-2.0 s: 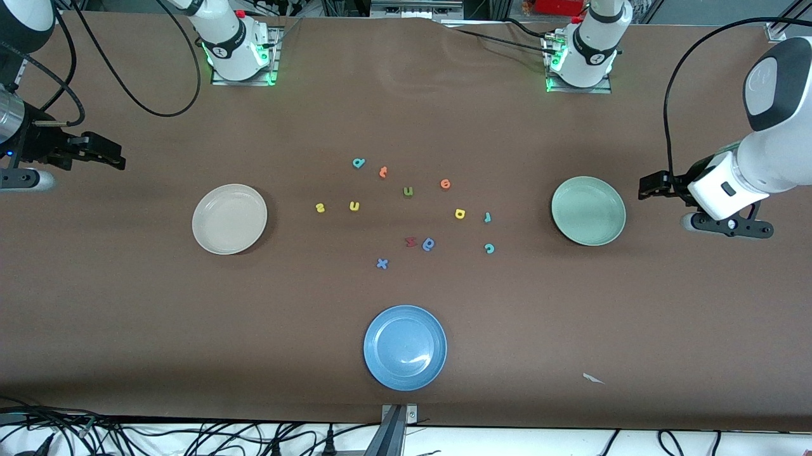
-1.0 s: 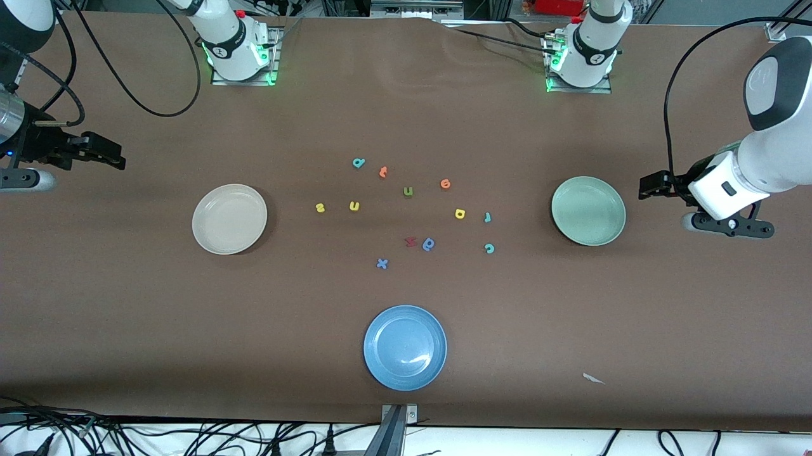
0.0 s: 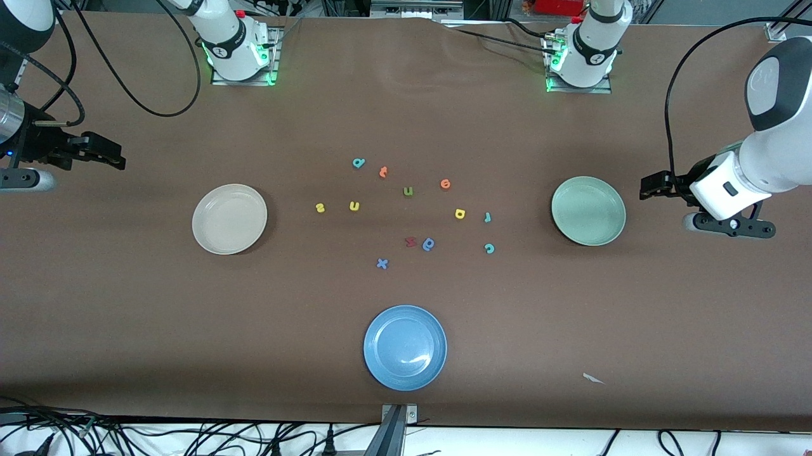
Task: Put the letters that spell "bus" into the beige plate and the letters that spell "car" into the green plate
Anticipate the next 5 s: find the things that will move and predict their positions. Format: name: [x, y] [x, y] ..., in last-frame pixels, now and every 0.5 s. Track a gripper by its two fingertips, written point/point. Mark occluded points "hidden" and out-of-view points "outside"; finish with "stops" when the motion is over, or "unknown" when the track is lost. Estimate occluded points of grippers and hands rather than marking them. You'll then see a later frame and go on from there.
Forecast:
robot's left gripper: [642, 195]/[686, 201] [641, 195]/[685, 201] [640, 195]/[684, 201] [615, 194]/[658, 199] [528, 204]/[567, 202] [496, 216]/[529, 211] [482, 217]/[505, 213] [482, 223]/[503, 217] [481, 218]/[500, 212] [478, 218]/[495, 213] [485, 216]/[489, 215]
robot's right gripper: [73, 165]/[122, 165] [79, 167]/[127, 166] [91, 173]/[137, 171] [151, 185]/[195, 189] [217, 204]/[256, 208] [259, 207]/[295, 209] [290, 201]/[323, 202] [299, 203]/[330, 204] [305, 204]/[335, 204] stops

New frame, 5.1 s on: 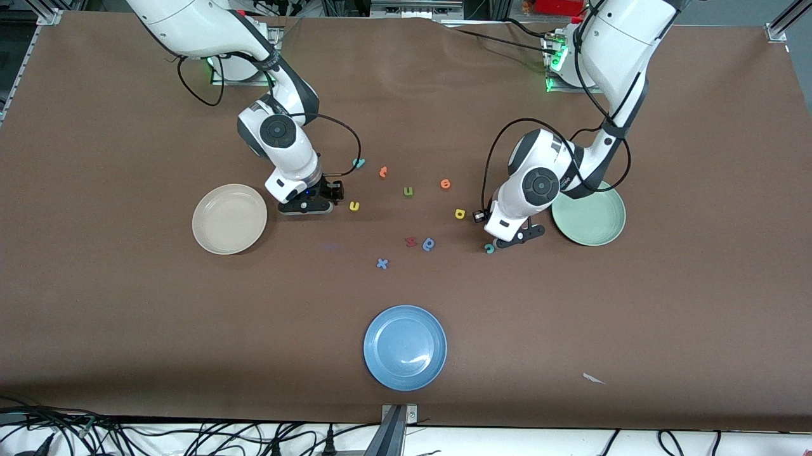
robot's left gripper: [485, 216]/[489, 215] [487, 218]/[490, 217] [525, 209]/[529, 209] [582, 206]/[586, 206] [601, 205]/[604, 205] [592, 209]/[607, 210] [548, 223]/[583, 218] [489, 245]/[517, 228] [483, 253]/[504, 238] [479, 256]/[498, 242] [481, 256]/[496, 245]
robot's right gripper: [311, 204]/[335, 203] [314, 205]/[332, 204] [319, 206]/[326, 206] [301, 211]/[308, 210] [230, 223]/[238, 220] [222, 218]/[250, 209] [289, 209]/[317, 206] [332, 205]/[358, 208] [338, 205]/[362, 209] stops

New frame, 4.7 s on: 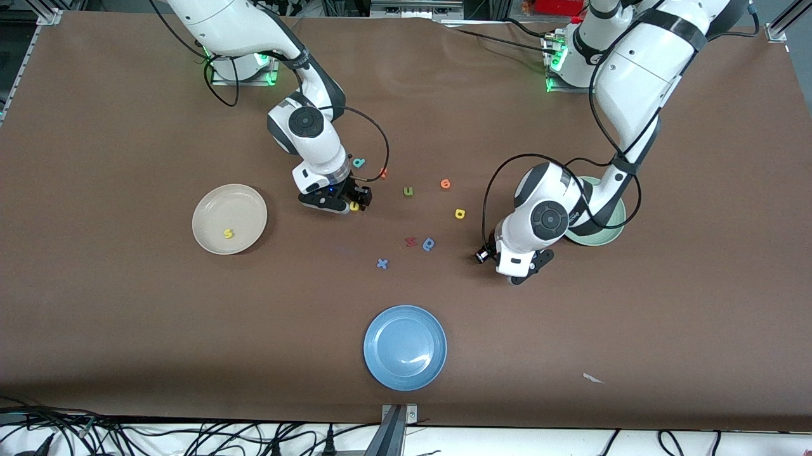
yellow letter u: [354, 205] [354, 205] [354, 205] hidden hidden [251, 208] stops
robot's left gripper: [477, 255]/[494, 243] [483, 257]/[498, 247] [480, 256]/[495, 245] [482, 254]/[493, 247] [484, 253]/[491, 248] [518, 245]/[526, 241] [569, 214]/[578, 212] [567, 208]/[578, 206] [554, 215]/[582, 210] [504, 218]/[530, 207] [456, 220]/[478, 208]
robot's right gripper: [342, 203]/[363, 208] [346, 205]/[360, 208] [348, 207]/[357, 208] [303, 216]/[313, 217] [247, 211]/[256, 211] [241, 198]/[266, 197] [287, 181]/[314, 182] [327, 159]/[353, 162] [343, 158]/[368, 162] [345, 162]/[368, 166] [349, 164]/[366, 166]

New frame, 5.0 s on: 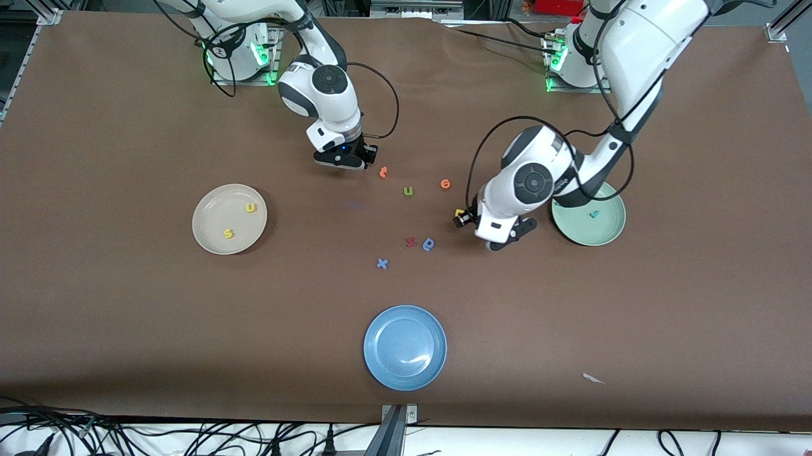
yellow letter a: [459, 213] hidden hidden hidden hidden hidden hidden hidden hidden hidden [584, 212]
robot's left gripper: [459, 220]/[481, 208] [451, 220]/[472, 208] [454, 221]/[470, 212] [454, 222]/[470, 213] [450, 219]/[465, 210] [453, 218]/[462, 212] [460, 222]/[469, 217] [514, 214]/[525, 209] [580, 206]/[591, 204] [579, 209]/[592, 207] [581, 213]/[618, 209]
robot's right gripper: [348, 164]/[366, 166] [354, 165]/[363, 167] [335, 178]/[344, 179] [272, 188]/[282, 188] [233, 194]/[245, 193] [209, 198]/[237, 194] [200, 195]/[237, 192] [178, 183]/[220, 183] [142, 159]/[191, 159] [82, 155]/[132, 154] [73, 161]/[124, 153]

